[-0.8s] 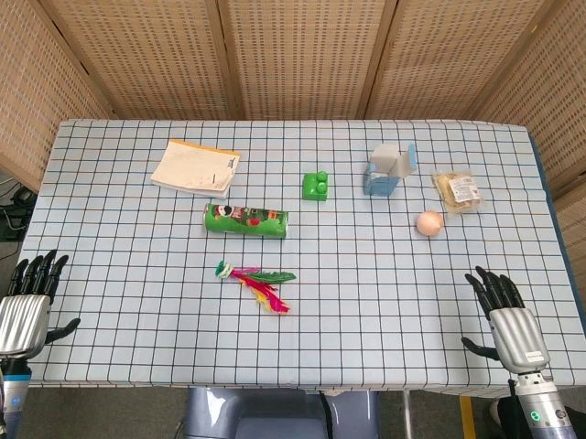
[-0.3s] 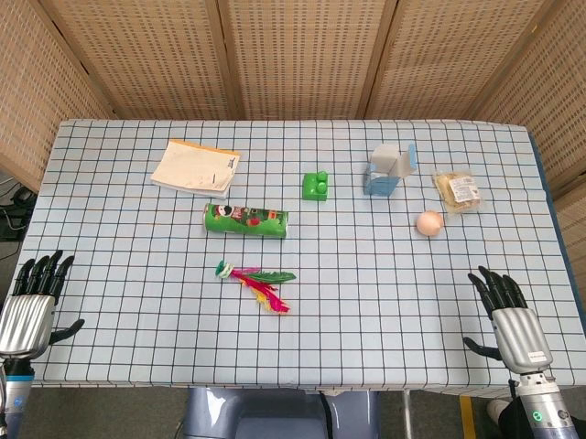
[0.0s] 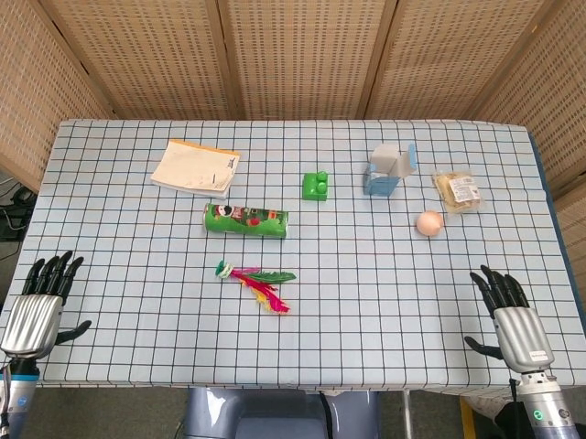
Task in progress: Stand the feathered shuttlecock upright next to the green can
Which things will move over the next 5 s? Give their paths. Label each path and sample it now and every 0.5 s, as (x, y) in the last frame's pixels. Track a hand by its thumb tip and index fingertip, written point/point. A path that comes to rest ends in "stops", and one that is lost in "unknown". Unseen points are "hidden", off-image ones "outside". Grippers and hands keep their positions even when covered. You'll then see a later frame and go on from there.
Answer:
colorful feathered shuttlecock: (257, 284) (257, 284) (257, 284) (257, 284) (257, 284) (257, 284) (258, 284) (260, 284) (253, 271) (238, 261) (244, 261)
left robot hand: (90, 322)/(82, 258) (136, 313)/(152, 254) (193, 307)/(222, 261) (243, 310)/(270, 277) (266, 312)/(287, 287) (277, 311)/(294, 291) (288, 308)/(298, 295) (292, 305)/(299, 295) (277, 284)/(285, 276) (244, 259)/(249, 248) (226, 254)/(231, 243)
right robot hand: (465, 338)/(471, 273) (468, 336)/(475, 272) (472, 334)/(481, 269) (477, 331)/(489, 266) (479, 329)/(494, 264) (481, 327)/(497, 262) (482, 327)/(499, 262) (482, 327)/(499, 262) (479, 328)/(496, 262) (477, 330)/(493, 264) (475, 330)/(490, 265)

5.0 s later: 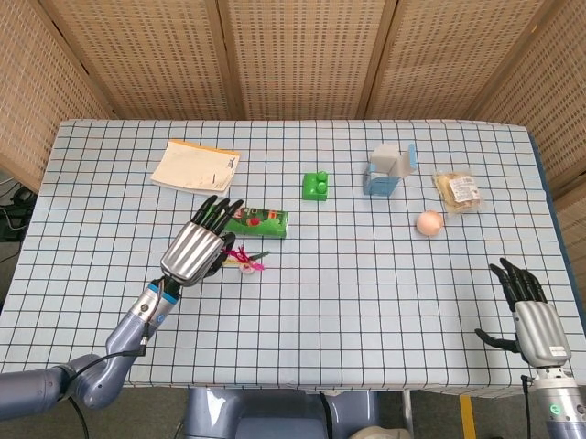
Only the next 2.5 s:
colorful feathered shuttlecock: (244, 261) (232, 258) (221, 253) (208, 251) (191, 243) (188, 242)
left robot hand: (226, 254)/(231, 243) (211, 253)/(215, 243) (201, 249)/(205, 240) (188, 246)/(191, 239) (174, 252)/(184, 215) (159, 256)/(165, 195)

